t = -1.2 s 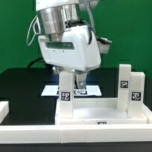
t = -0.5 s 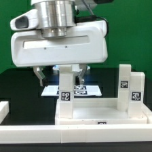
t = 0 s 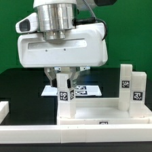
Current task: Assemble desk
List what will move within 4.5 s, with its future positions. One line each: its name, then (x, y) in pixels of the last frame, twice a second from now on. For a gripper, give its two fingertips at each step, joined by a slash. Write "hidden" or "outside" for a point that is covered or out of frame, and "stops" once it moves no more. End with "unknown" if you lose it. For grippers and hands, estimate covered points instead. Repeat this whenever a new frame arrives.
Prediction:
white desk top with attached legs: (102, 112) (102, 112) (101, 113) (101, 114) (101, 114) (101, 114) (103, 114) (104, 115) (103, 114) (102, 114)
gripper: (57, 86)/(68, 87) (60, 86)/(64, 88) (64, 85)/(61, 89) (61, 85)/(75, 87) (54, 86)/(82, 85) (61, 86)/(73, 86) (65, 84)/(71, 86) (72, 85)/(71, 88) (71, 85)/(68, 88) (71, 85)/(66, 89)

